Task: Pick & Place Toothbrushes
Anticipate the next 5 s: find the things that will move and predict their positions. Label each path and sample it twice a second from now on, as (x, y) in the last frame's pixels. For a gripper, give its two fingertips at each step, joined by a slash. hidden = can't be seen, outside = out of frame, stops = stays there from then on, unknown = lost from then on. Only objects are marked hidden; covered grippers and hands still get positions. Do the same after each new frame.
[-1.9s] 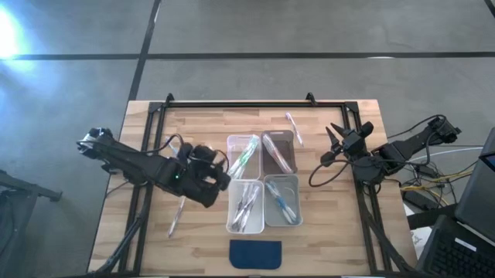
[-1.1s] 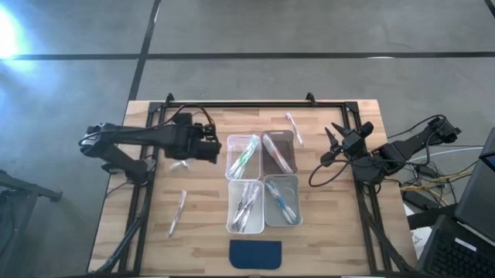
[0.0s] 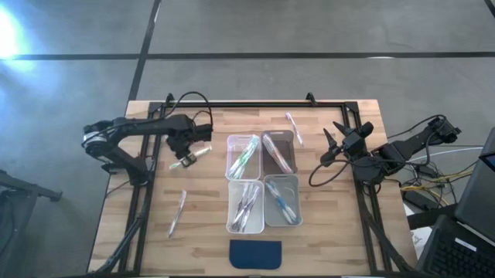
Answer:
blue wrapped toothbrush: hidden (179, 156) (179, 156) (179, 156) (179, 156) (179, 155) (179, 155) (184, 153) (188, 151) hidden (233, 164)
robot's left gripper: (175, 147)/(178, 152) (167, 148)/(164, 152) (174, 141)/(170, 144) (173, 140)/(169, 144) (175, 139)/(169, 145) (171, 138)/(165, 143) (170, 138)/(169, 140) (173, 137)/(172, 138) (181, 136)/(180, 136) (206, 140)/(206, 140) (236, 151)/(235, 151)
robot's right gripper: (325, 129)/(333, 123) (326, 128)/(332, 123) (326, 128)/(331, 124) (324, 129)/(332, 123) (324, 129)/(333, 123) (324, 129)/(333, 123) (324, 129)/(333, 122) (325, 128)/(332, 123) (325, 128)/(331, 123) (317, 137)/(324, 131) (302, 153)/(308, 146)

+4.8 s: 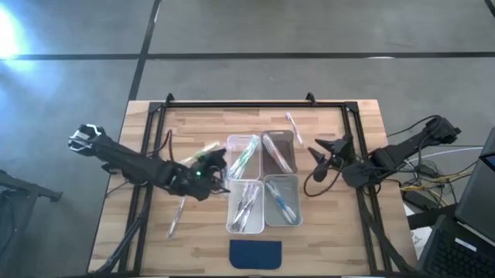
blue wrapped toothbrush: (226, 161) (244, 169) (261, 177) (268, 175) (268, 175) (268, 175) (269, 175) (274, 170) (285, 165) (295, 151) (282, 161)
robot's left gripper: (224, 148)/(223, 149) (254, 159)/(253, 159) (264, 155)/(264, 155) (270, 152)/(270, 151) (270, 152)/(270, 152) (271, 153)/(271, 153) (270, 153)/(270, 152) (271, 155)/(270, 152) (248, 127)/(250, 131) (222, 126)/(229, 132) (228, 151)/(231, 158)
robot's right gripper: (309, 147)/(315, 141) (291, 167)/(294, 159) (280, 184)/(280, 174) (280, 183)/(278, 171) (275, 182)/(271, 170) (262, 187)/(259, 177) (261, 184)/(259, 179) (260, 182)/(259, 181) (276, 171)/(276, 170) (288, 152)/(288, 151) (282, 165)/(282, 164)

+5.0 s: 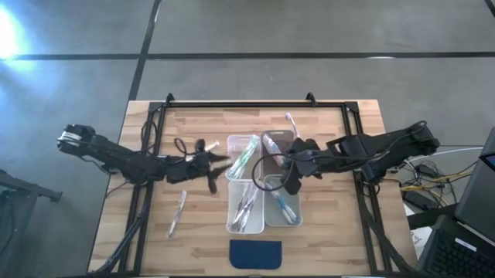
blue wrapped toothbrush: (282, 161) (277, 180) (277, 189) (278, 197) (279, 199) stops
robot's left gripper: (230, 155)/(232, 161) (231, 165)/(232, 172) (227, 162)/(227, 170) stops
robot's right gripper: (282, 166)/(282, 166) (279, 186)/(279, 186) (281, 199)/(282, 198) (284, 203)/(284, 203) (285, 204)/(285, 203) (285, 206)/(285, 206) (285, 204)/(286, 203) (282, 205)/(284, 203) (276, 208)/(281, 204) (294, 191)/(298, 187) (304, 163)/(307, 159)

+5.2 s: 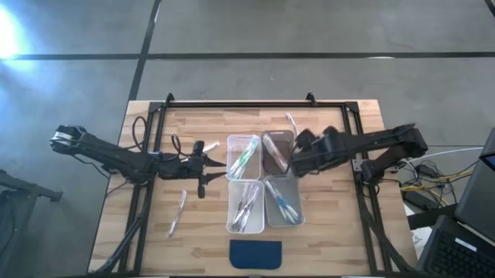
robot's left gripper: (226, 165)/(227, 172) (226, 165)/(227, 172) (226, 165)/(227, 172) (226, 165)/(227, 172) (226, 165)/(227, 172) (226, 162)/(226, 169) (201, 130)/(207, 138) (196, 131)/(201, 139) (197, 142)/(201, 149) (202, 148)/(205, 155) (202, 151)/(204, 155)
robot's right gripper: (306, 150)/(309, 147) (318, 117)/(322, 115) (318, 116)/(324, 113) (306, 125)/(311, 121) (306, 128)/(311, 124) stops

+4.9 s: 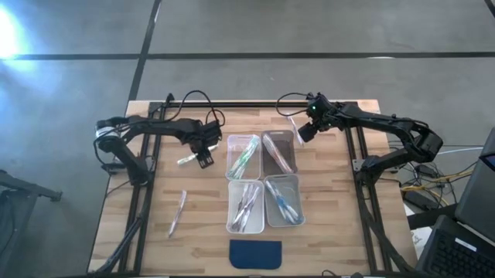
green wrapped toothbrush: (198, 154) (197, 153) (195, 147) (211, 139) (235, 149) (248, 161) (261, 173) (273, 182) (277, 184) stops
robot's left gripper: (202, 150)/(204, 156) (203, 153)/(203, 153) (198, 145)/(198, 146) (214, 131)/(215, 132) (238, 150)/(237, 151) (248, 187)/(247, 188) (263, 181)/(263, 181) (274, 184)/(274, 183) (280, 186)/(279, 185) stops
robot's right gripper: (306, 129)/(312, 125) (307, 129)/(311, 125) (307, 128)/(311, 126) (307, 123)/(309, 122) (292, 147)/(292, 145) (297, 187)/(296, 186) (289, 197)/(289, 196) (288, 199)/(286, 193) (286, 196)/(284, 187) (279, 199)/(277, 190) (278, 195)/(278, 193)

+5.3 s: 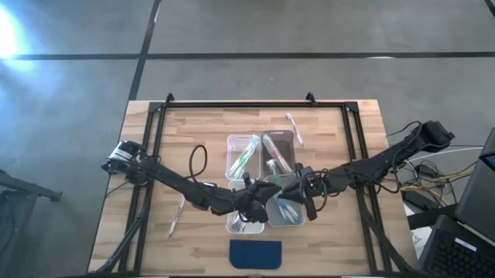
green wrapped toothbrush: (278, 184) (282, 181) (288, 176) (288, 183) (287, 188) (284, 189) (284, 189) (284, 189) (284, 188) (283, 187) (260, 139)
robot's left gripper: (280, 186)/(279, 184) (280, 190)/(277, 188) (263, 173)/(264, 182) (253, 170)/(254, 182) (260, 173)/(260, 184) (278, 178)/(278, 188) (285, 181)/(285, 191) (287, 179)/(287, 188) (287, 183)/(287, 185) (286, 183)/(286, 185) (259, 140)/(259, 141)
robot's right gripper: (278, 195)/(278, 194) (281, 190)/(281, 189) (286, 183)/(286, 182) (281, 186)/(281, 185) (280, 187)/(280, 186) (280, 190)/(280, 189) (280, 190)/(280, 189) (280, 190)/(280, 189) (280, 190)/(280, 189) (282, 187)/(282, 179) (296, 177)/(297, 165)

